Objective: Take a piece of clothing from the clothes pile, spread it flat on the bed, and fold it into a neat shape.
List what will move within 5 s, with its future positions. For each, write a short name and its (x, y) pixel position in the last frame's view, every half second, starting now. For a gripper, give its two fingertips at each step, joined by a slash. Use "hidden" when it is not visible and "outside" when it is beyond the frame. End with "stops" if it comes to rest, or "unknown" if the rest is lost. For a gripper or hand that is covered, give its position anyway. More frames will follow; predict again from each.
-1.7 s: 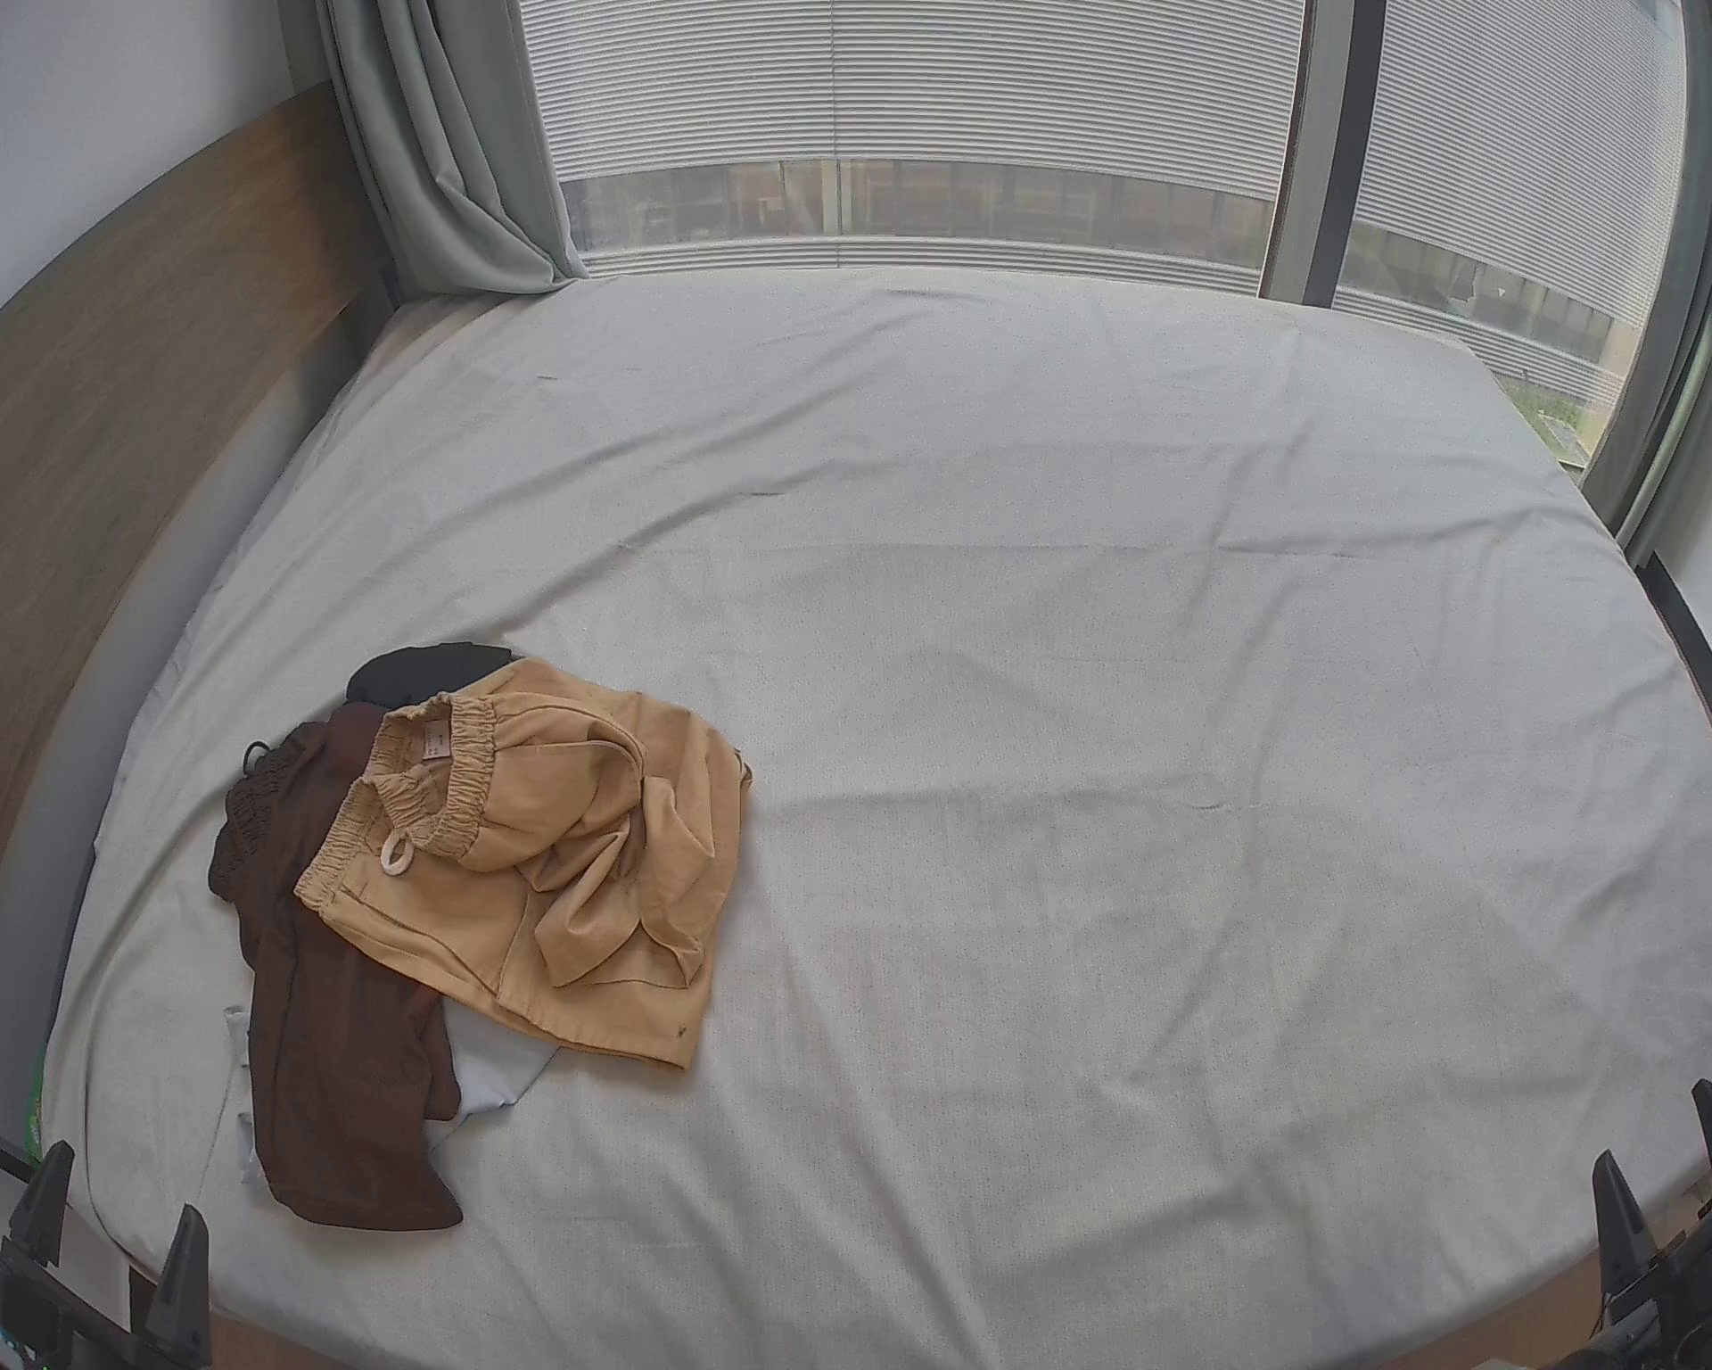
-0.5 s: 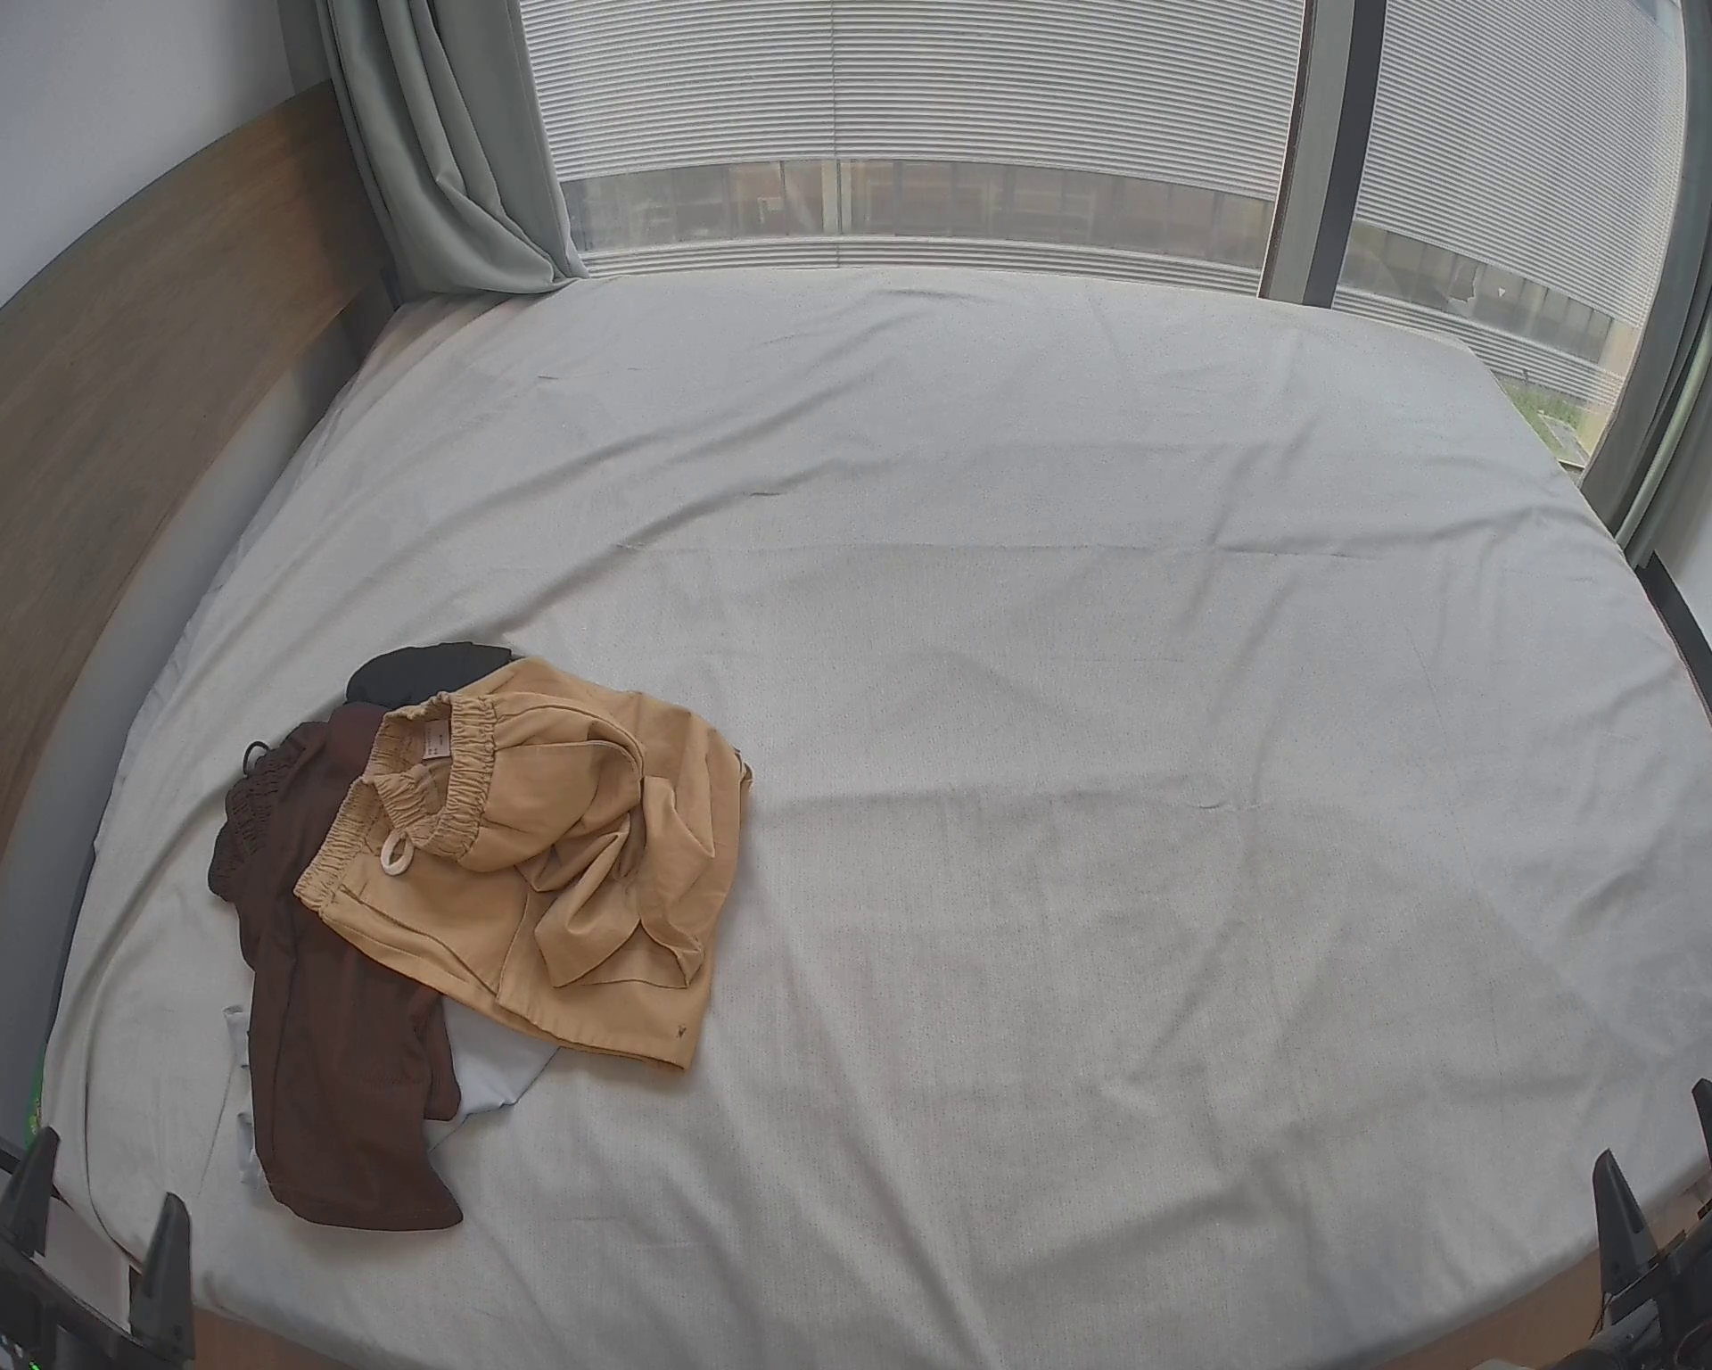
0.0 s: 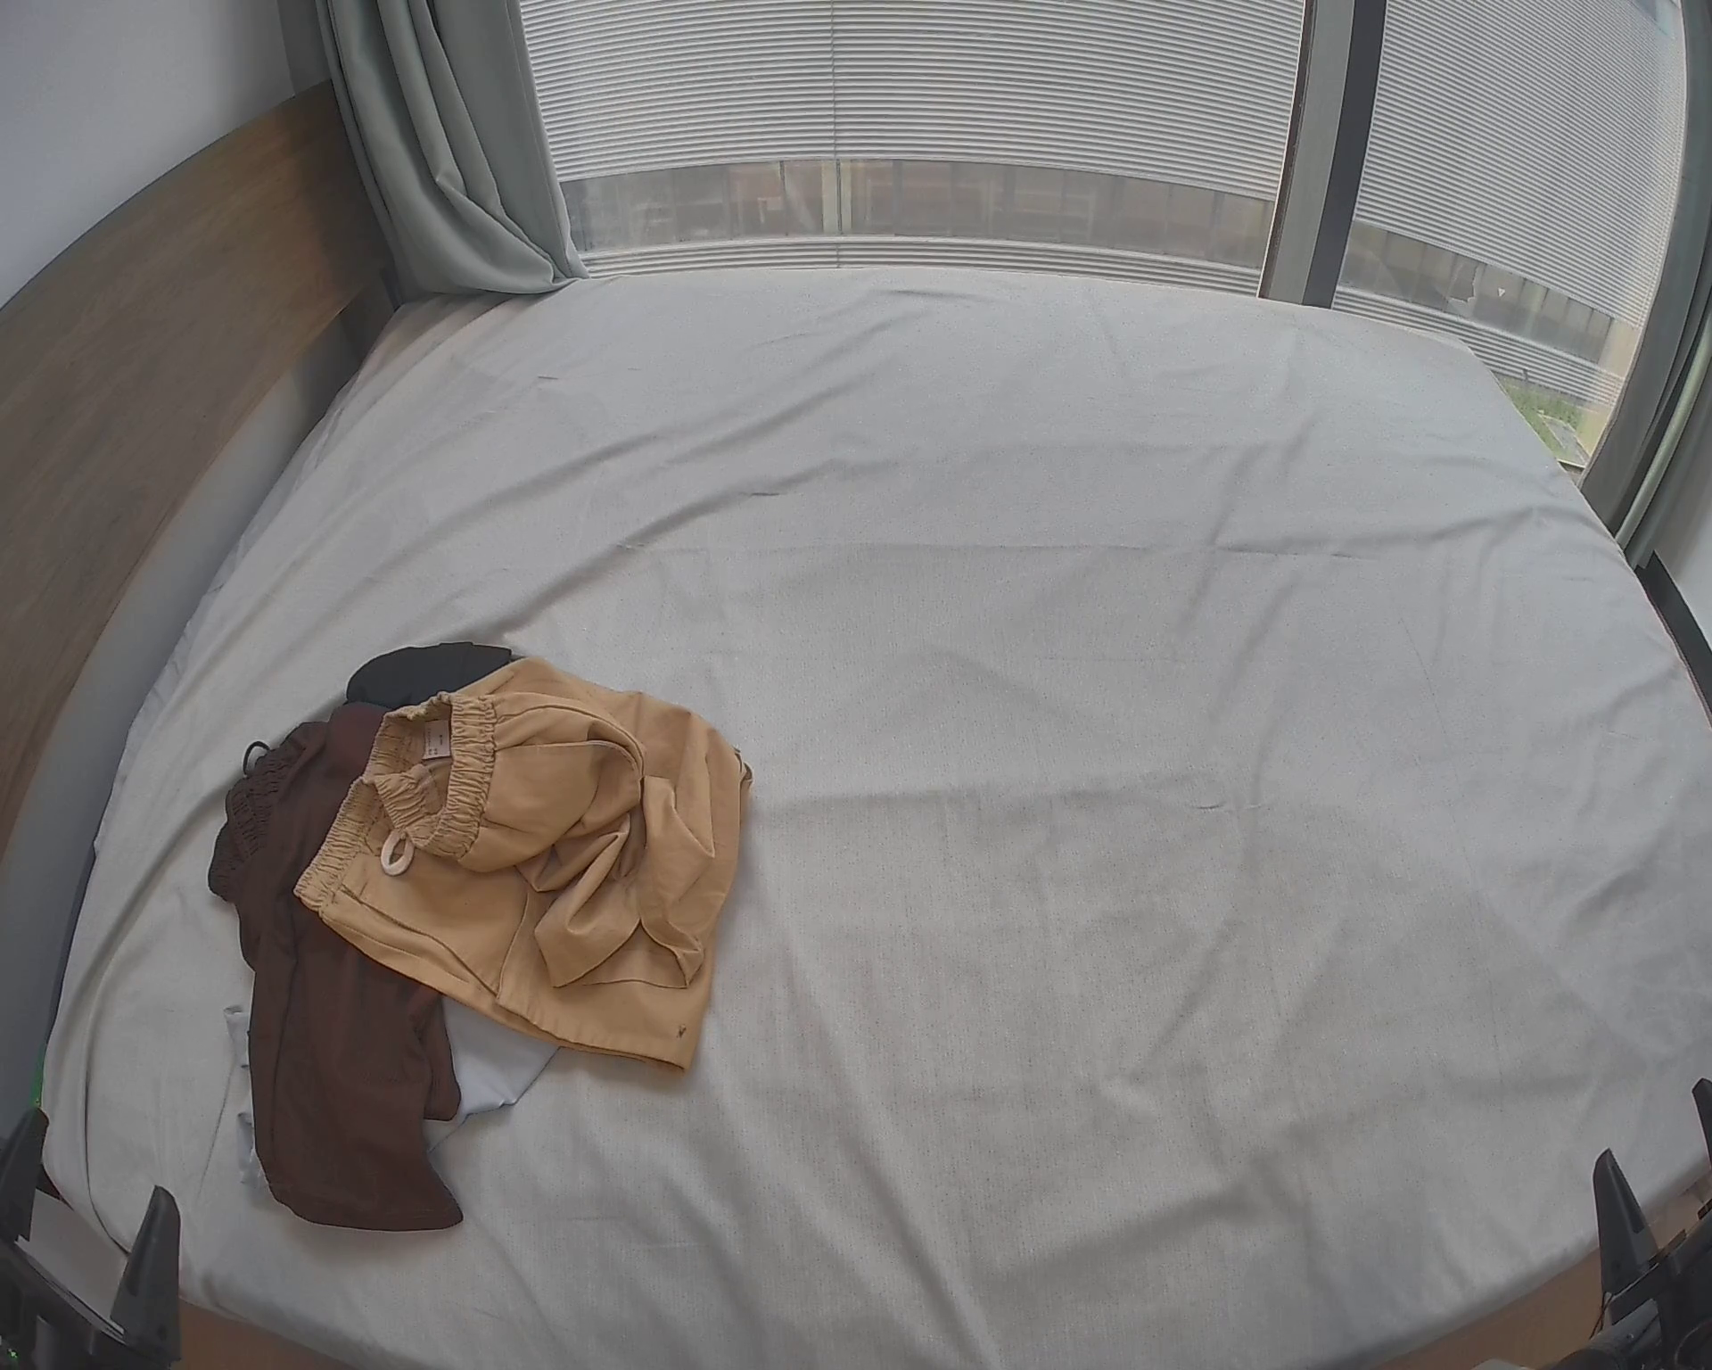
robot's left gripper: (45, 1113)/(163, 1190) outside/(100, 1073) (59, 921)/(138, 968) (144, 803)/(231, 825) (220, 779)/(297, 790) (270, 741)/(349, 735) (327, 728)/(407, 714) (374, 735)/(454, 719) (413, 748)/(492, 730) (459, 734)/(537, 706) (491, 745)/(570, 720)

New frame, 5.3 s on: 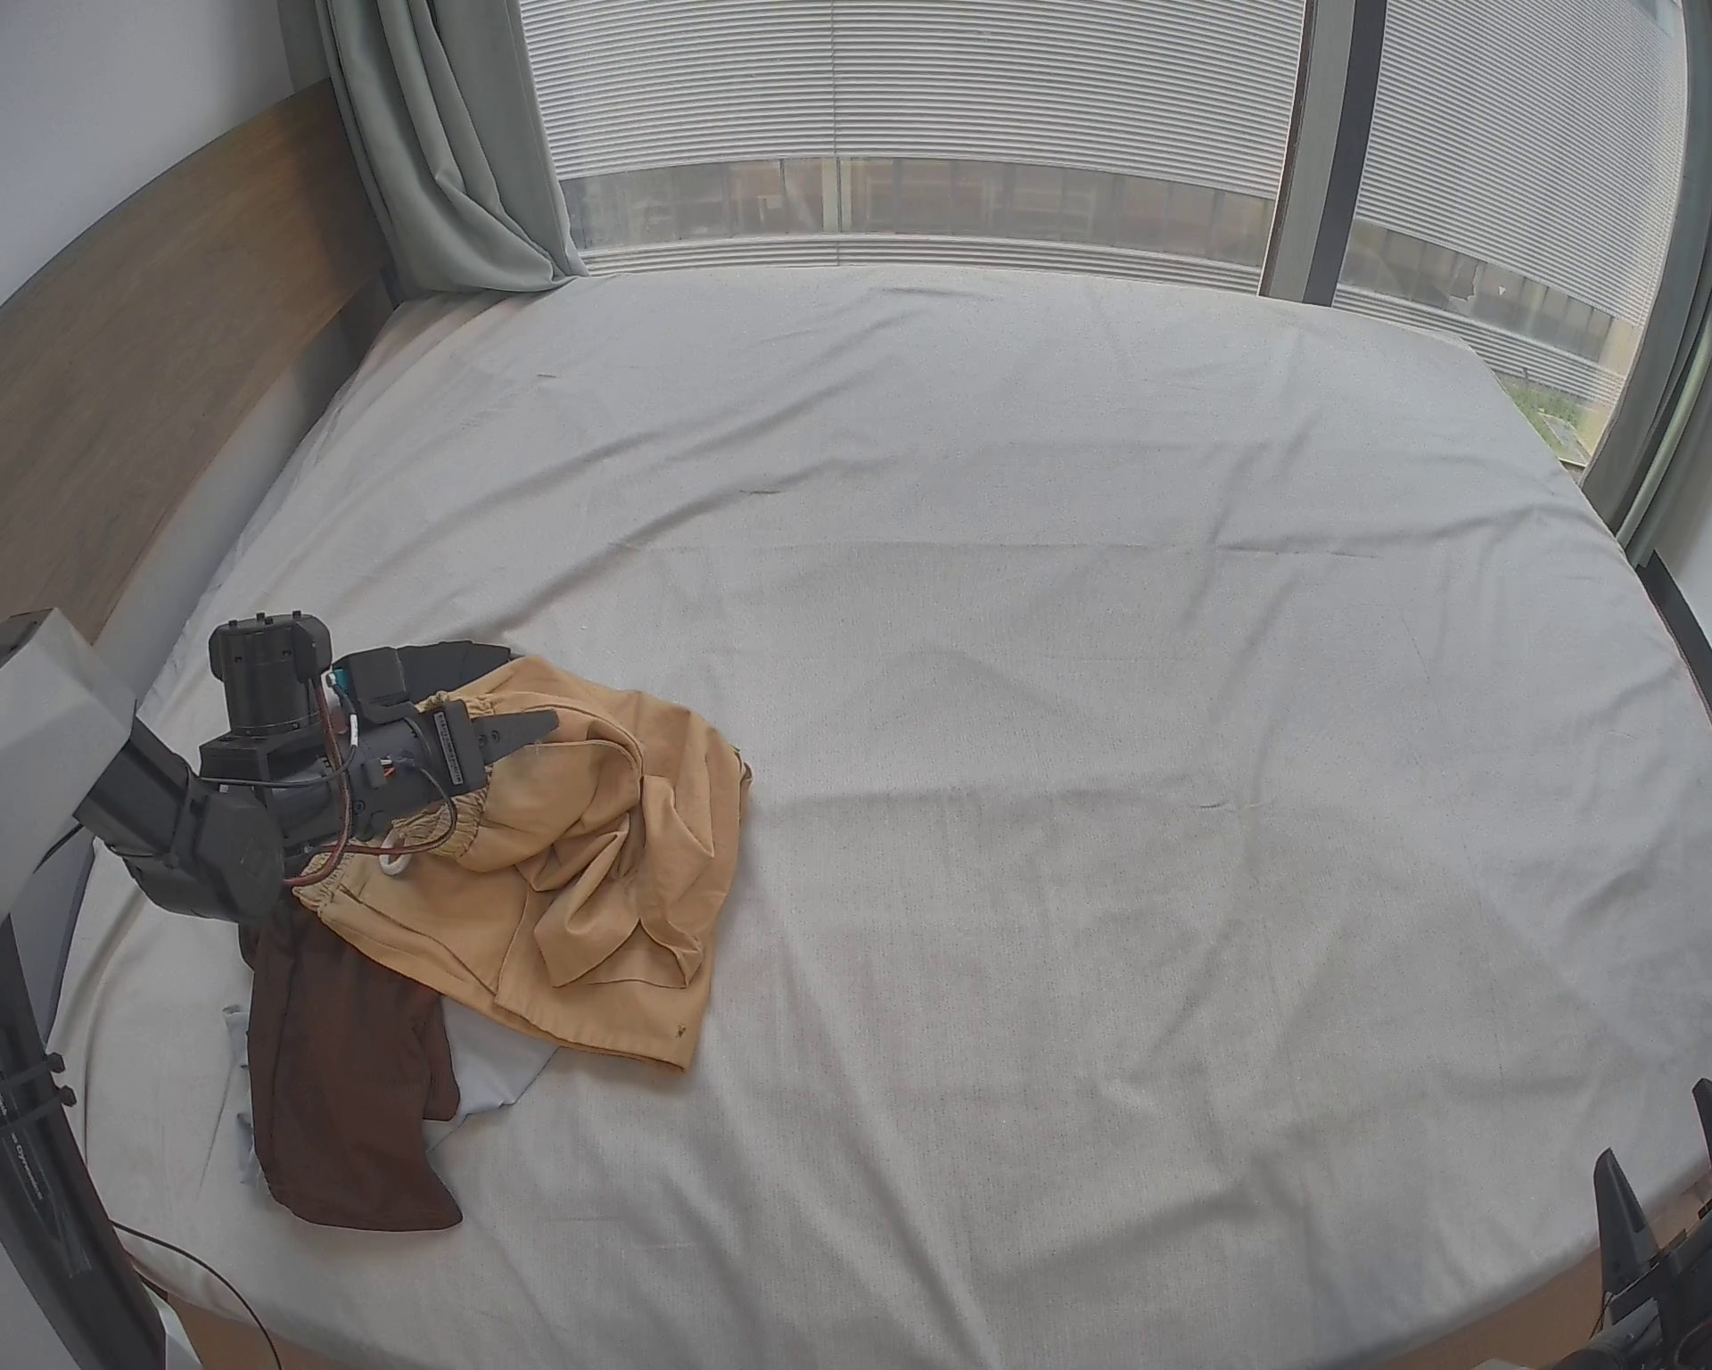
tan drawstring shorts: (543, 854) (543, 851) (548, 847) (554, 843) (567, 849) (582, 856) (617, 854) (667, 856) (727, 858) (880, 850) (1098, 820)
robot's left gripper: (507, 739)/(556, 724) (527, 747)/(531, 745) (485, 739)/(490, 737) (458, 744)/(463, 743) (446, 754)/(450, 753) (509, 777)/(514, 775) (582, 682)/(587, 676) (689, 614)/(693, 605) (746, 653)/(750, 644) (1017, 535)/(1023, 524) (1245, 257)/(1247, 242)

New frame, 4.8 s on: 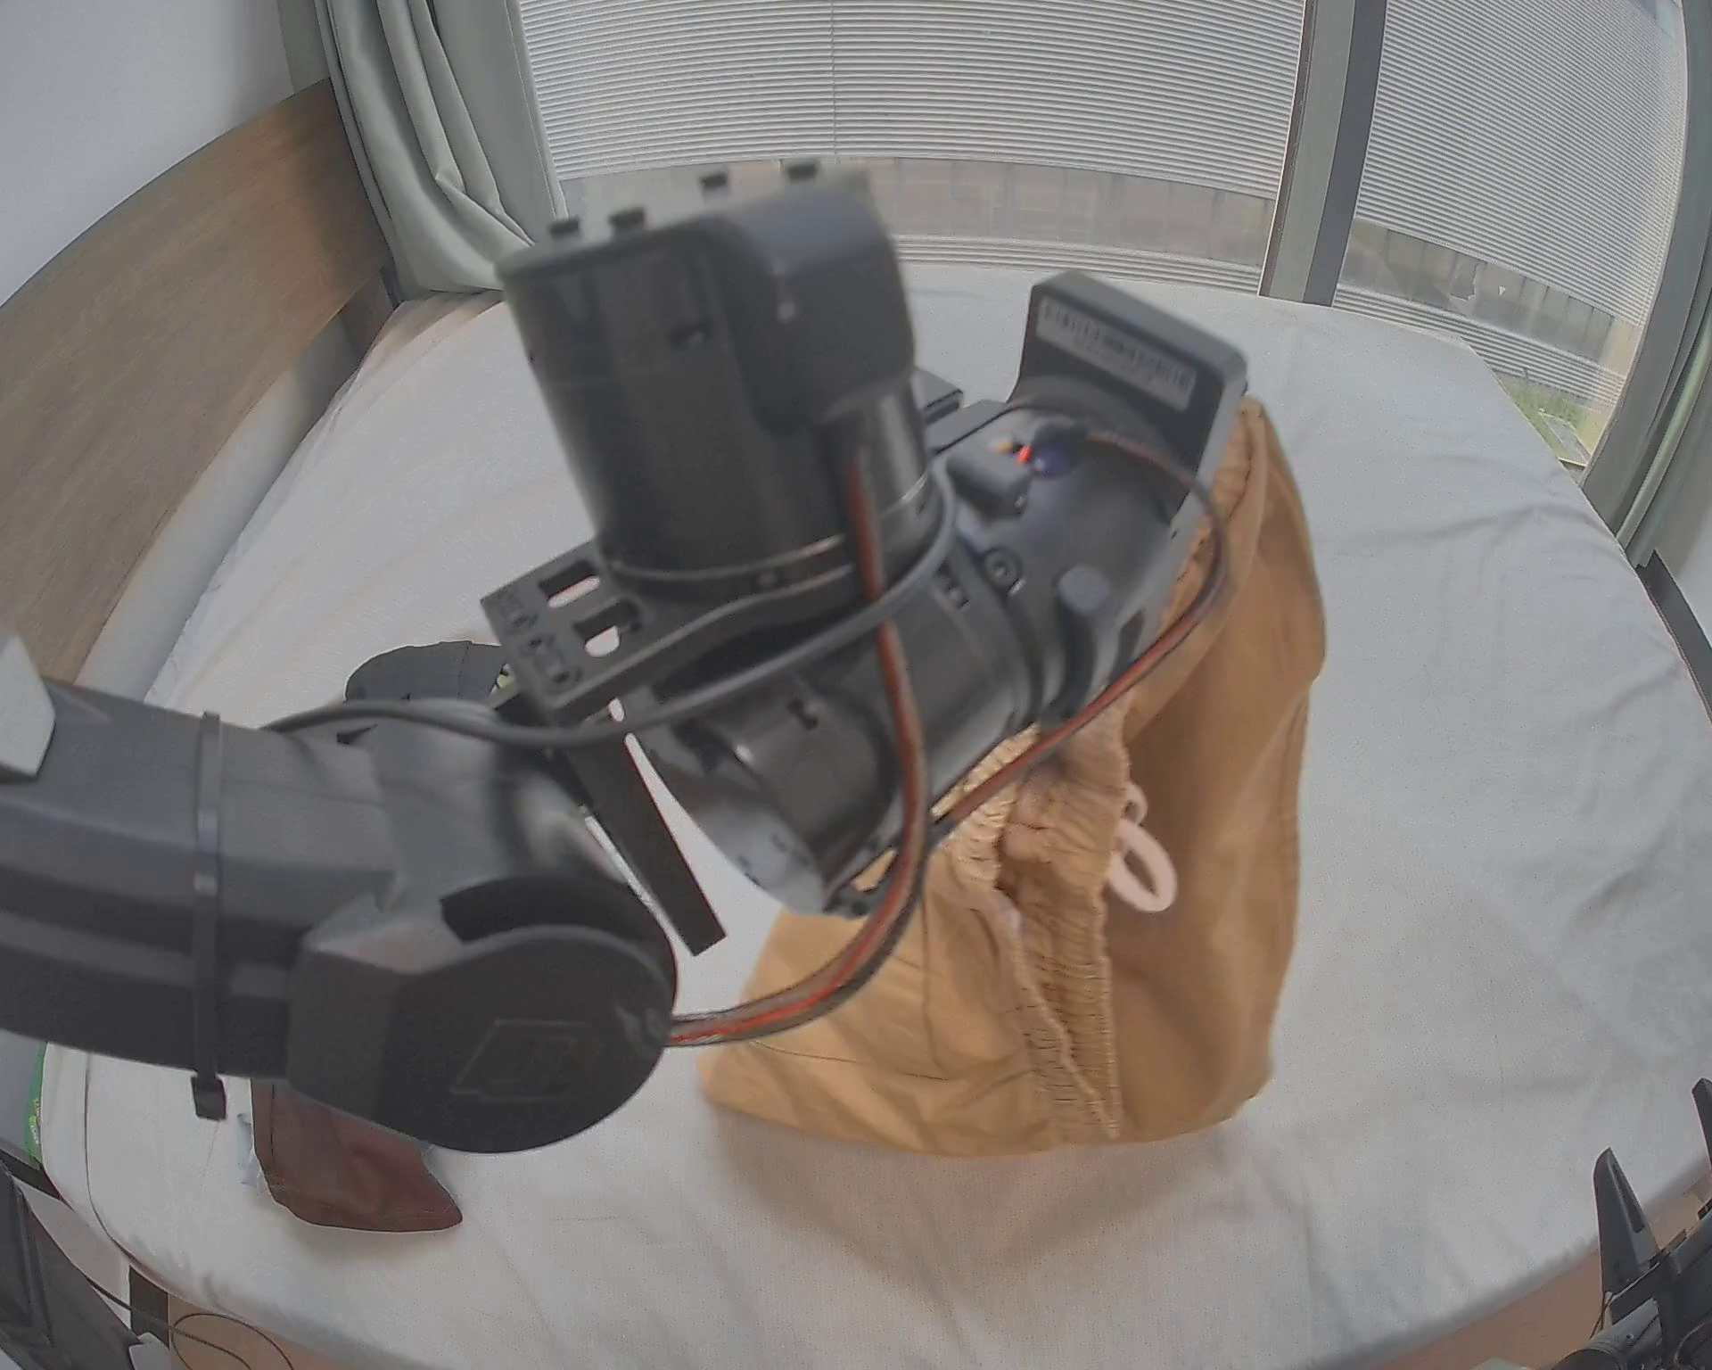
tan drawstring shorts: (1057, 840) (1161, 789) (1007, 919) (944, 955) (914, 970) (899, 979) (884, 979) stops
robot's left gripper: (1229, 390)/(1233, 376) (1166, 367)/(1169, 352) (956, 710)/(961, 701) (843, 789)/(848, 783) (687, 818)/(693, 815) (609, 872)/(615, 872) (557, 866)/(562, 866) (547, 876)/(553, 876) stops
robot's right gripper: (1608, 1151)/(1699, 1083) (1608, 1151)/(1699, 1083) (1608, 1151)/(1699, 1083) (1608, 1151)/(1699, 1083) (1608, 1151)/(1700, 1083) (1608, 1151)/(1700, 1083) (1608, 1151)/(1700, 1083) (1608, 1151)/(1700, 1083) (1609, 1150)/(1703, 1080) (1700, 1060)/outside (1634, 1031)/outside

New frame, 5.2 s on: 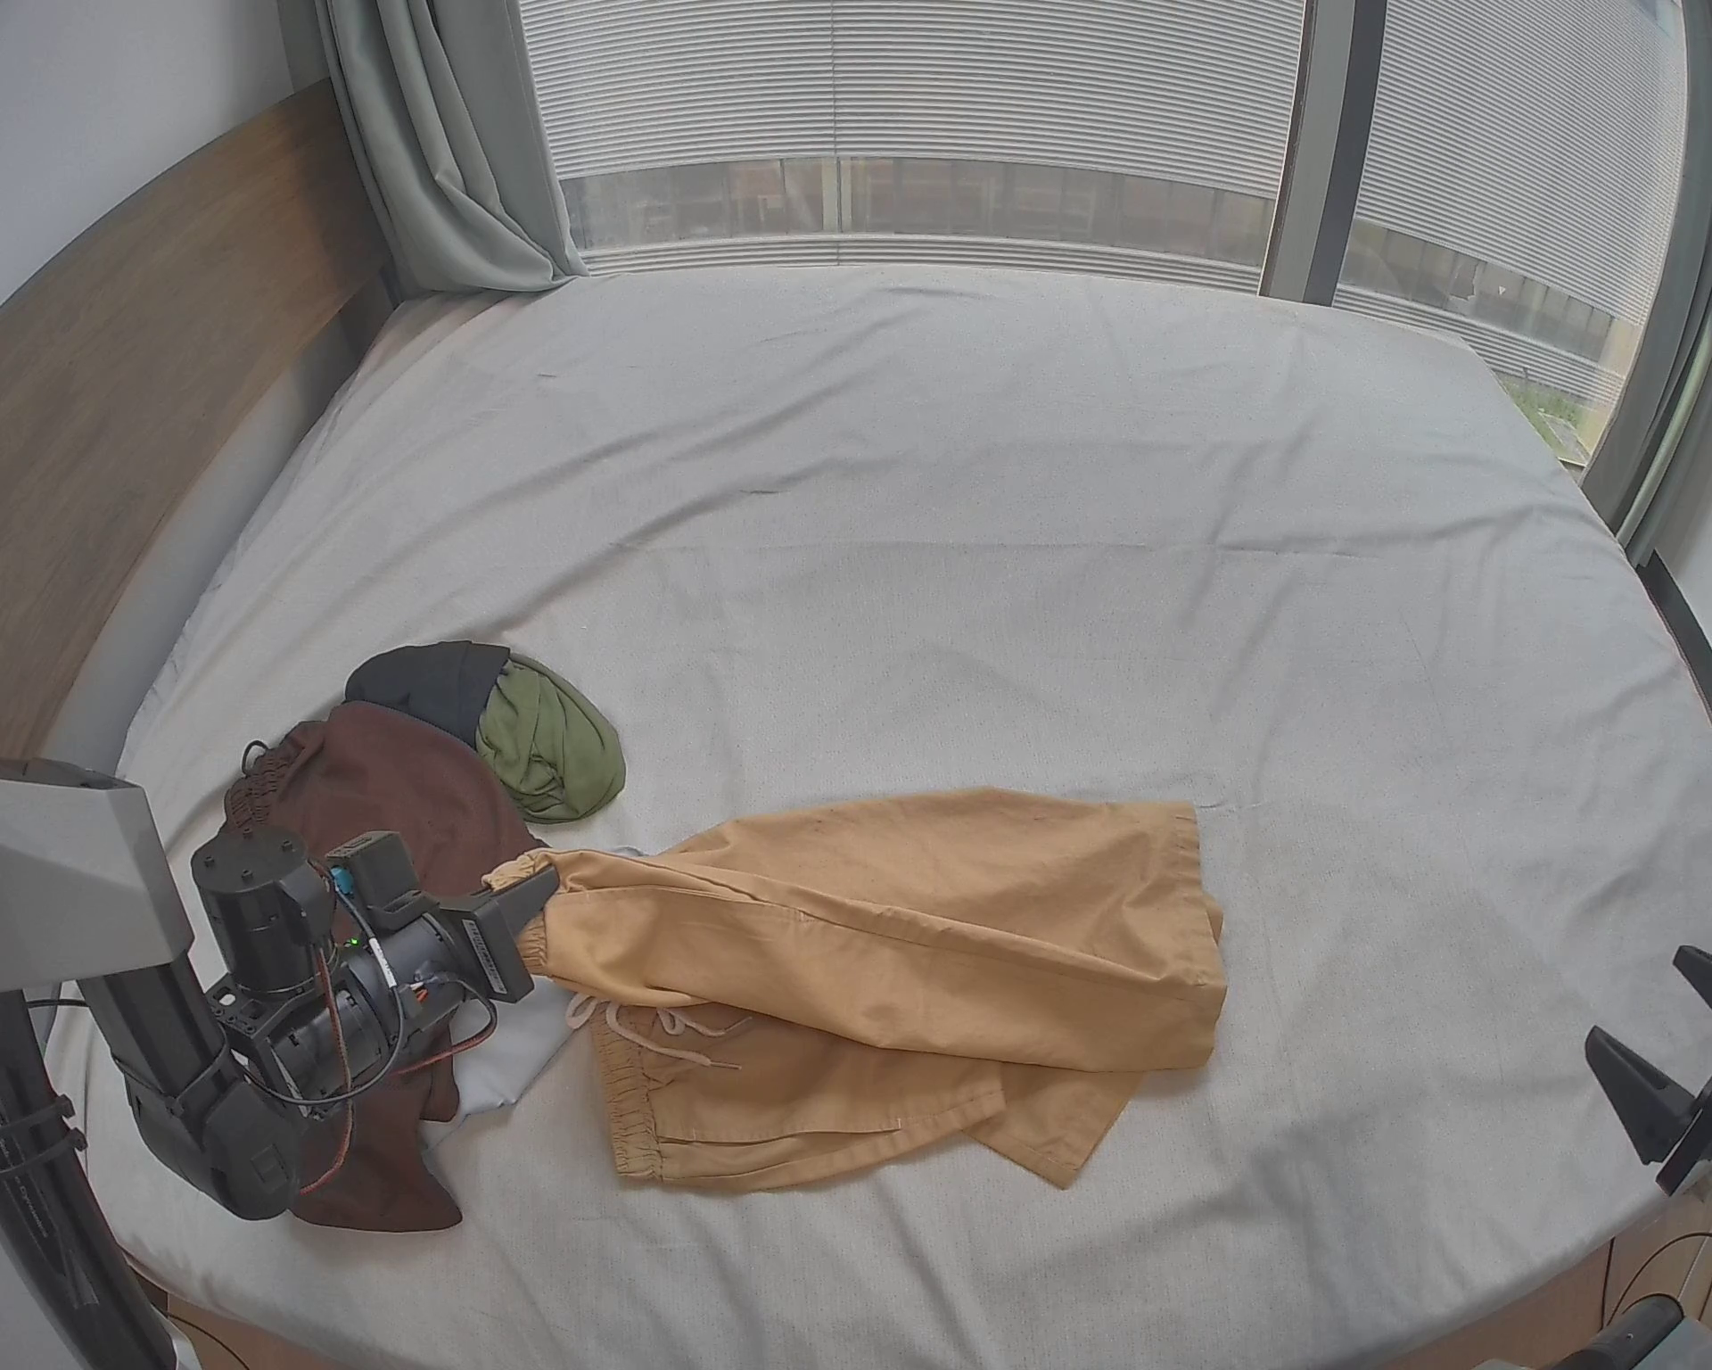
robot's right gripper: (1595, 1029)/(1680, 950) (1519, 1014)/(1598, 944) (1442, 975)/(1508, 928) (1365, 971)/(1422, 934) (1307, 912)/(1365, 881) (1254, 898)/(1308, 890) (1197, 943)/(1252, 942) (1154, 956)/(1211, 955) (1118, 998)/(1176, 993) (1099, 998)/(1156, 986) (1087, 1001)/(1145, 991)

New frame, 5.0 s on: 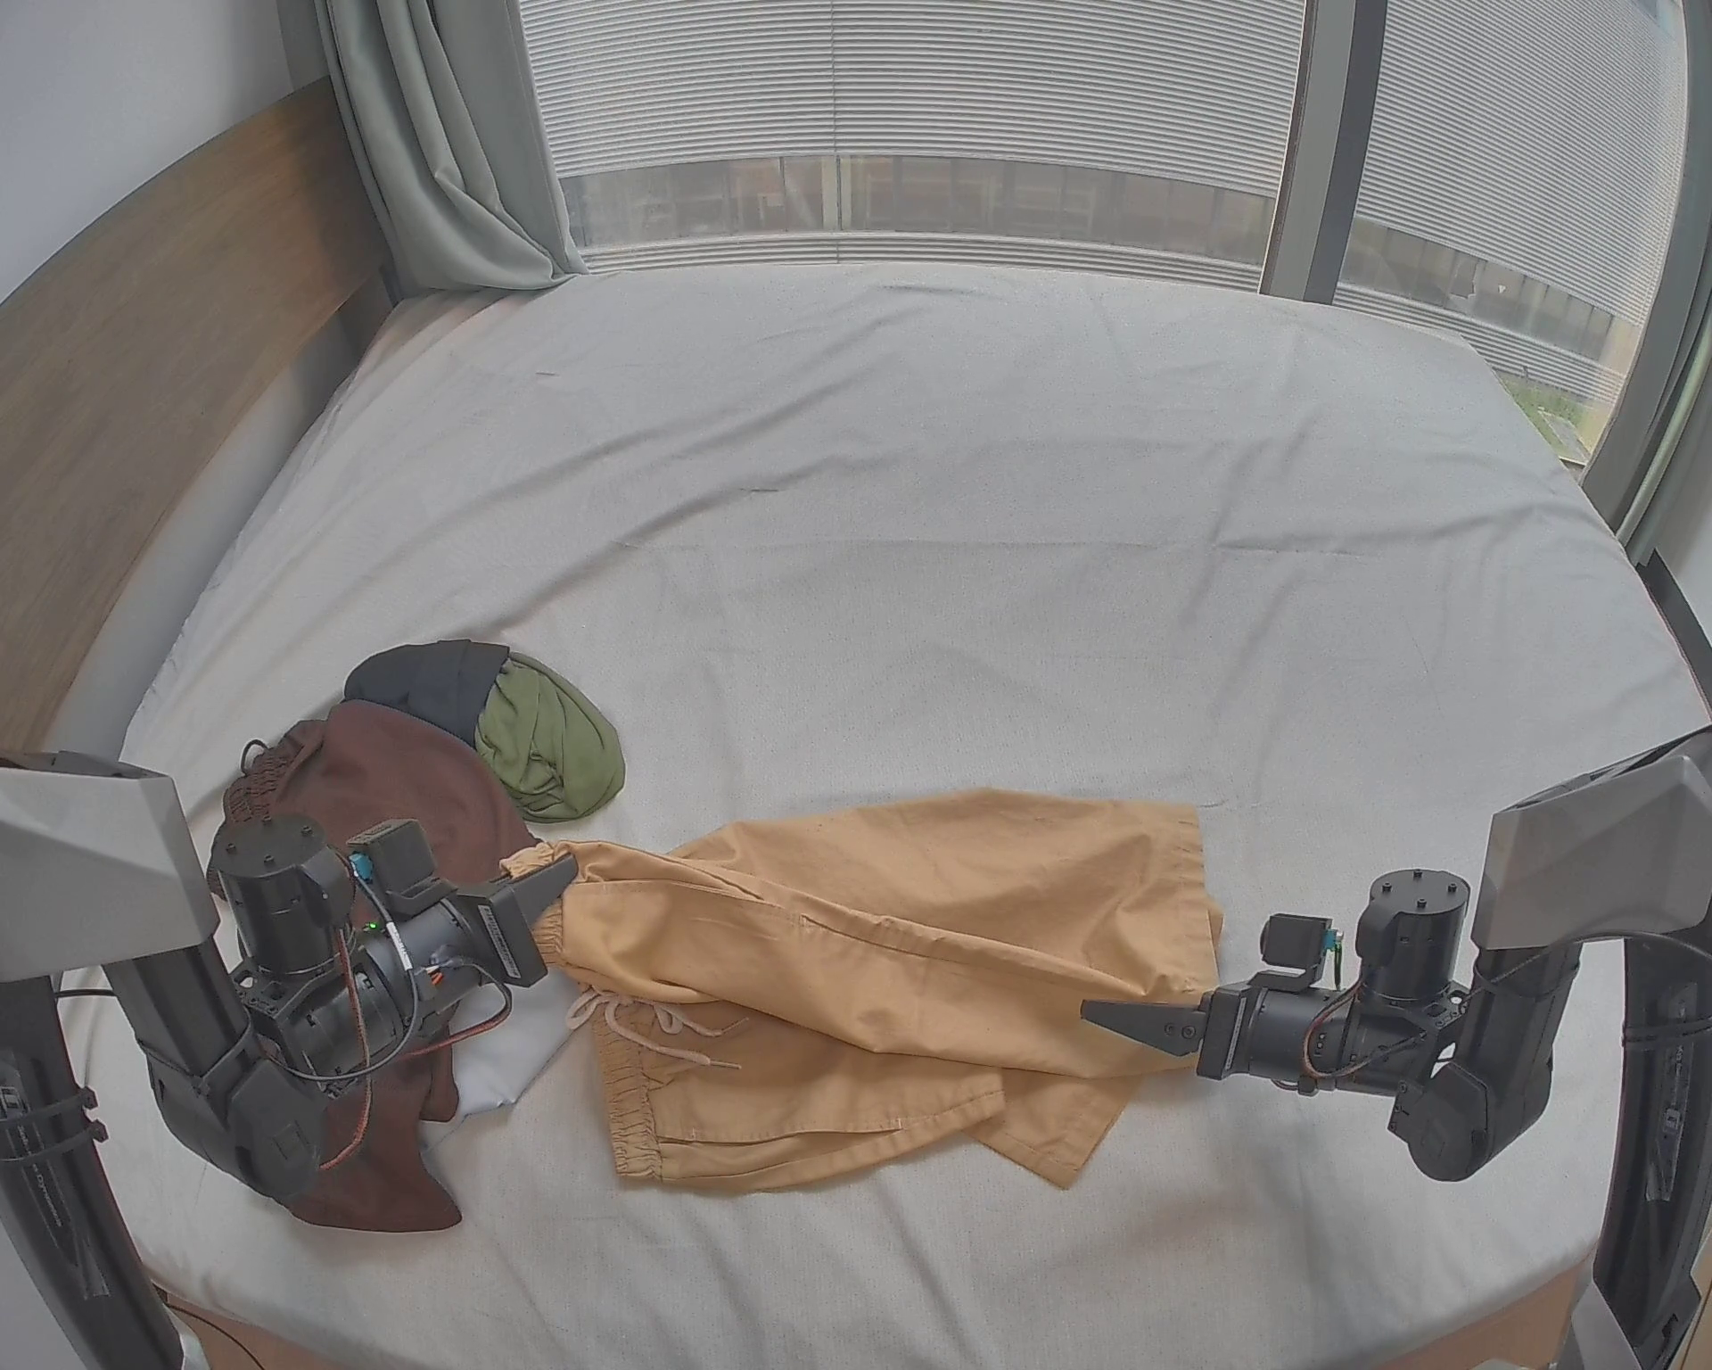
tan drawstring shorts: (877, 979) (877, 979) (877, 975) (877, 970) (875, 954) (879, 935) (886, 916) (894, 897) (902, 878) stops
robot's left gripper: (569, 867)/(574, 867) (568, 865)/(574, 865) (563, 859)/(569, 859) (557, 821)/(563, 821) (554, 762)/(560, 763) (551, 719)/(556, 721) (543, 683)/(549, 684) (525, 675)/(531, 676) (519, 670)/(525, 671) stops
robot's right gripper: (1087, 1001)/(1145, 991) (1097, 1007)/(1126, 1002) (1118, 977)/(1120, 977) (1137, 899)/(1139, 899) (1159, 828)/(1161, 827) (1191, 770)/(1192, 769) (1225, 713)/(1226, 713) (1252, 690)/(1254, 690) (1269, 685)/(1270, 686) (1279, 676)/(1281, 676) (1292, 668)/(1293, 669)

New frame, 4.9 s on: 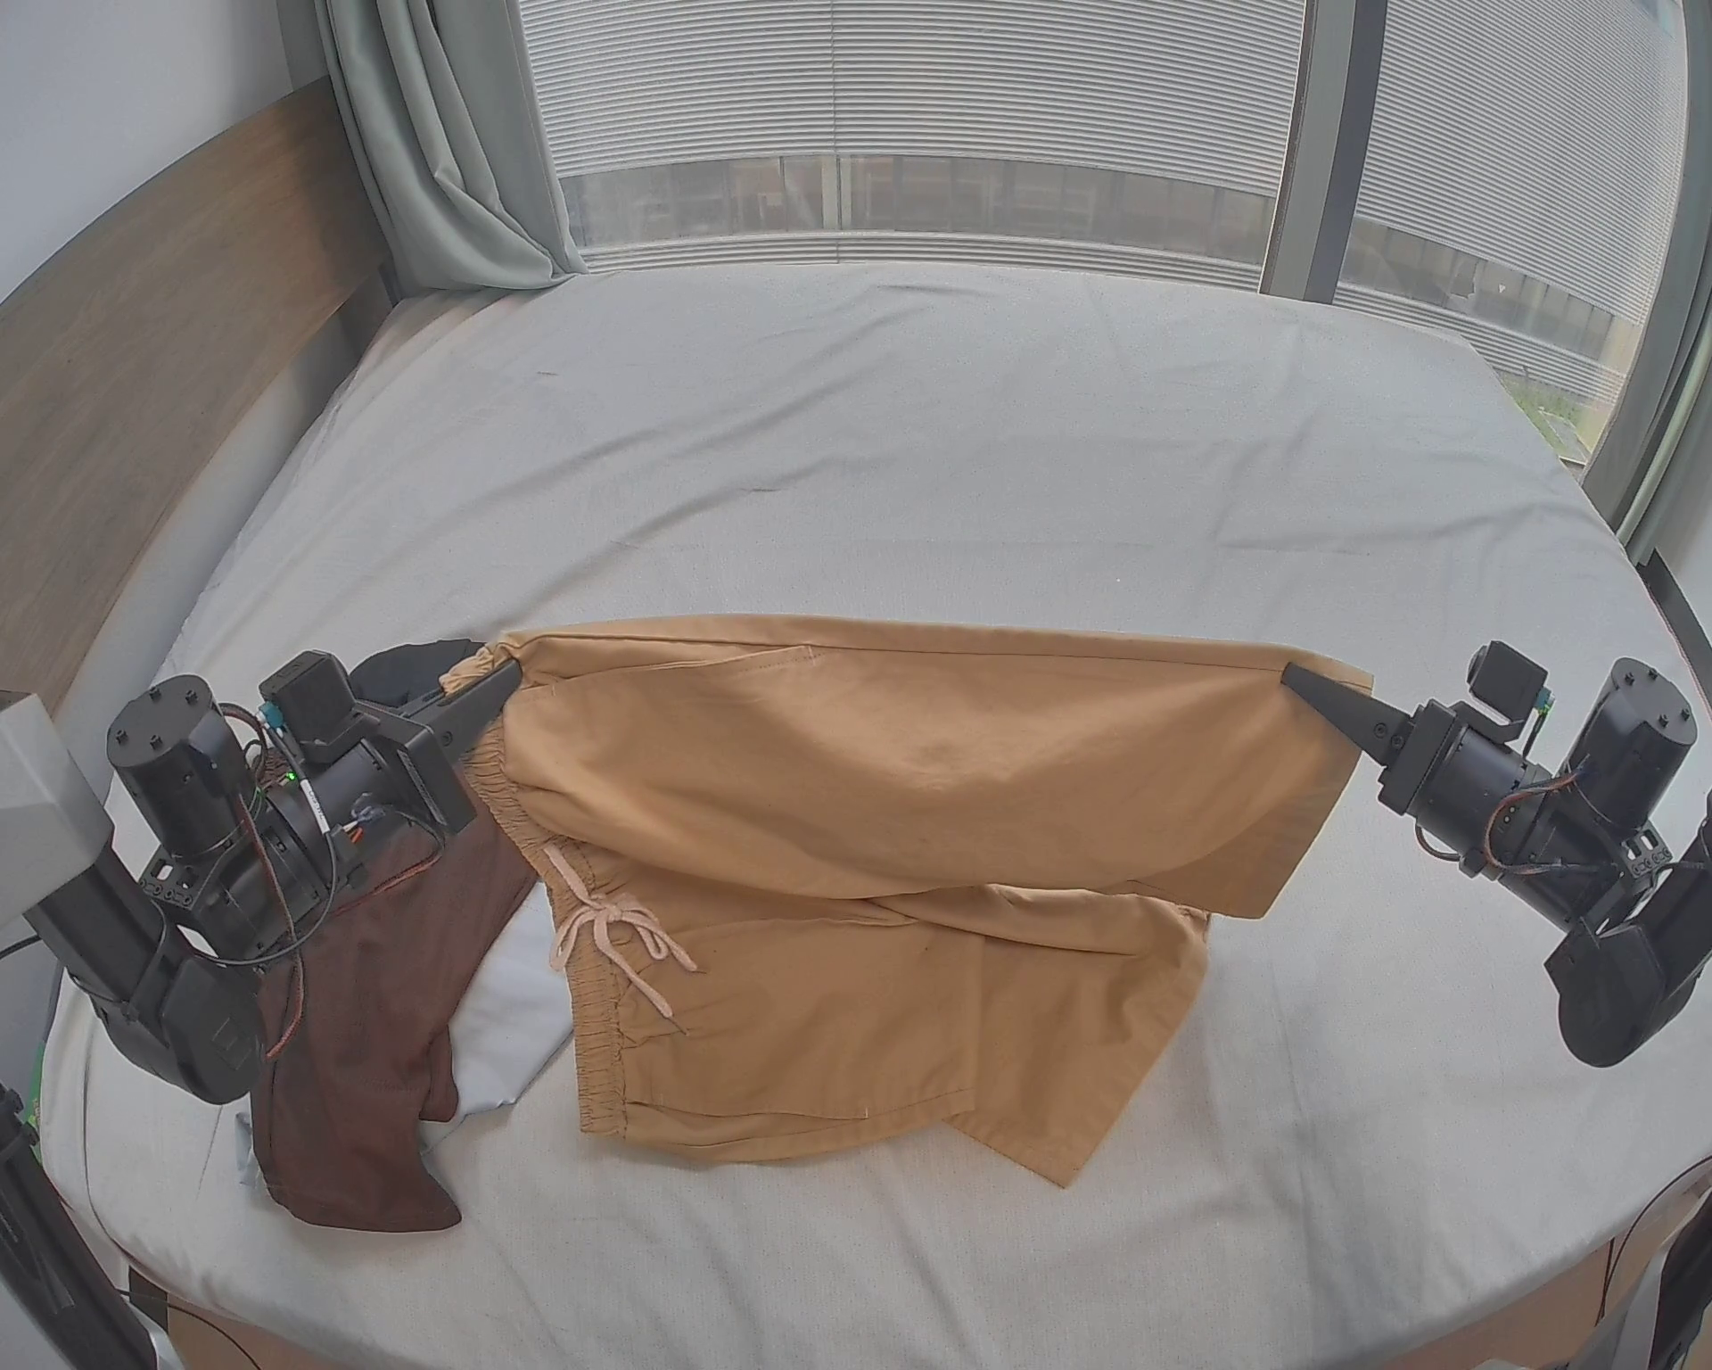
tan drawstring shorts: (899, 870) (898, 870) (895, 871) (894, 870) (896, 863) (891, 852) (884, 849) (878, 846) (868, 869) (869, 886) (867, 888)
robot's left gripper: (507, 672)/(512, 673) (507, 672)/(512, 673) (505, 670)/(510, 671) (520, 670)/(526, 670) (537, 650)/(543, 650) (549, 635)/(554, 634) (543, 620)/(547, 618) (545, 615)/(549, 612) (536, 631)/(566, 615) (531, 714)/(601, 672) (516, 809)/(586, 773)
robot's right gripper: (1291, 668)/(1293, 669) (1290, 673)/(1291, 674) (1286, 677)/(1288, 678) (1269, 646)/(1271, 646) (1236, 615)/(1238, 616) (1204, 599)/(1206, 600) (1178, 588)/(1180, 589) (1174, 578)/(1176, 579) (1144, 579)/(1174, 587) (1138, 641)/(1189, 654) (1159, 717)/(1211, 725)

